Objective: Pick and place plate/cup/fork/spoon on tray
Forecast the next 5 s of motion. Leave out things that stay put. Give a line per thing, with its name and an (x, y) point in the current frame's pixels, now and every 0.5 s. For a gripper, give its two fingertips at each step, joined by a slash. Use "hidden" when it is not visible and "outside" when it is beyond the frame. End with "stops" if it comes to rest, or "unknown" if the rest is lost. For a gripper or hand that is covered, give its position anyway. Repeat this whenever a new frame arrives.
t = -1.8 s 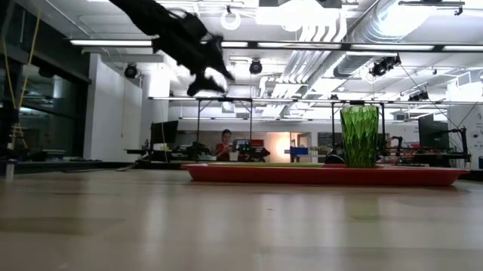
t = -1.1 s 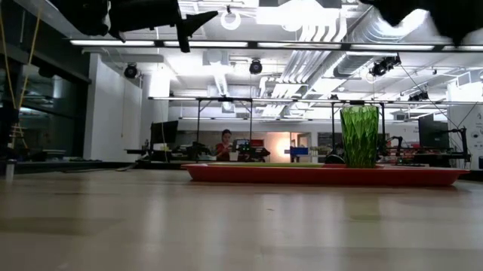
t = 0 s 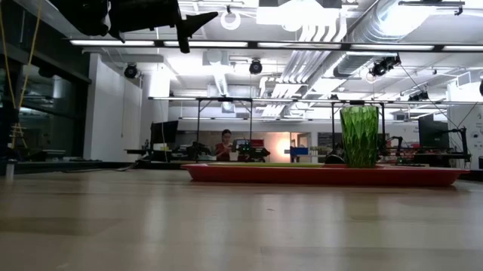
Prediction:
fork with pale handle: hidden hidden hidden hidden hidden hidden (454, 124) (394, 116) (407, 151) (404, 162) (404, 168)
robot's right gripper: outside outside outside outside outside outside outside (372, 107)/(373, 108) (402, 151)/(404, 151) (403, 165)/(404, 165) (401, 169)/(405, 169)

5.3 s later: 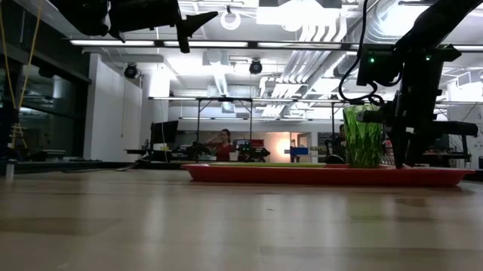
metal spoon: (103, 169) (103, 169) (103, 169) (103, 169) (103, 169) (103, 169) (103, 169) (103, 169) (105, 167) (127, 134) (201, 73)
robot's left gripper: (218, 13)/outside (218, 12)/outside (215, 9)/outside (214, 11)/outside (148, 107)/(158, 105) (101, 157)/(112, 160) (103, 164)/(114, 168) (107, 171)/(112, 172) (112, 170)/(112, 171) (131, 135)/(131, 135) (210, 59)/(210, 59)
robot's right gripper: (400, 169)/(405, 169) (393, 165)/(408, 167) (362, 89)/(372, 99) (301, 2)/(304, 16) (298, 13)/(301, 27) (299, 20)/(302, 34) (299, 23)/(303, 37) (299, 20)/(302, 35) (298, 14)/(301, 30) (298, 14)/(301, 30) outside/(298, 4)

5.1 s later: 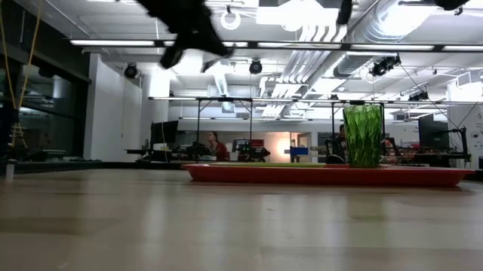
metal spoon: (218, 59) (353, 60) (361, 157) hidden hidden hidden hidden hidden hidden hidden hidden
robot's left gripper: (227, 56)/(227, 56) (348, 55)/(348, 55) (356, 152)/(356, 152) (355, 153)/(355, 153) (347, 151)/(349, 148) (348, 112)/(353, 102) (259, 11)/(259, 11) outside stops
robot's right gripper: outside outside outside outside outside outside outside (414, 143)/(414, 143) (396, 164)/(396, 164) stops

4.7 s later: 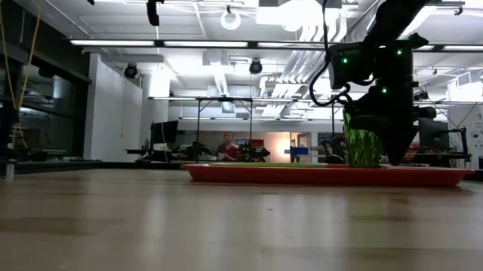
robot's left gripper: outside outside outside outside outside outside outside outside (196, 53)/(196, 53) (206, 57)/(206, 57) (213, 35)/(213, 35)
robot's right gripper: (395, 165)/(395, 165) (398, 166)/(398, 166) (392, 163)/(392, 163) (390, 161)/(390, 161) (391, 170)/(391, 170) (380, 175)/(380, 175) (368, 168)/(368, 168) (380, 139)/(380, 139) (410, 110)/(410, 110) (476, 174)/(476, 174) (468, 176)/(468, 176)

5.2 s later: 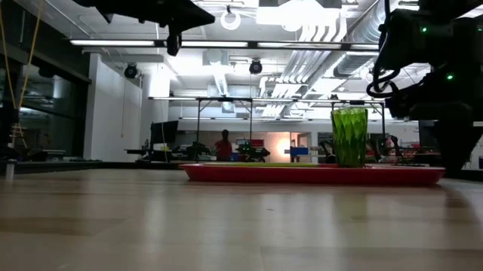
robot's left gripper: (215, 22)/(215, 22) outside outside outside (144, 2)/(144, 2) (127, 22)/(127, 22) (122, 43)/(122, 43) (111, 64)/(111, 64) stops
robot's right gripper: (454, 174)/(454, 174) (450, 173)/(450, 173) (417, 107)/(417, 107) outside outside outside outside outside outside outside (380, 54)/(380, 54)

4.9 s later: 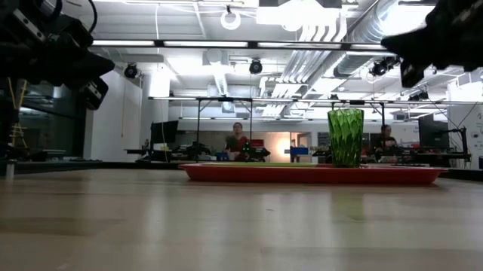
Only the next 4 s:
robot's left gripper: (112, 67)/(112, 67) (113, 67)/(112, 67) (107, 51)/(107, 51) (97, 16)/(97, 16) (100, 23)/(100, 23) stops
robot's right gripper: (383, 41)/(383, 41) (381, 65)/(381, 65) stops

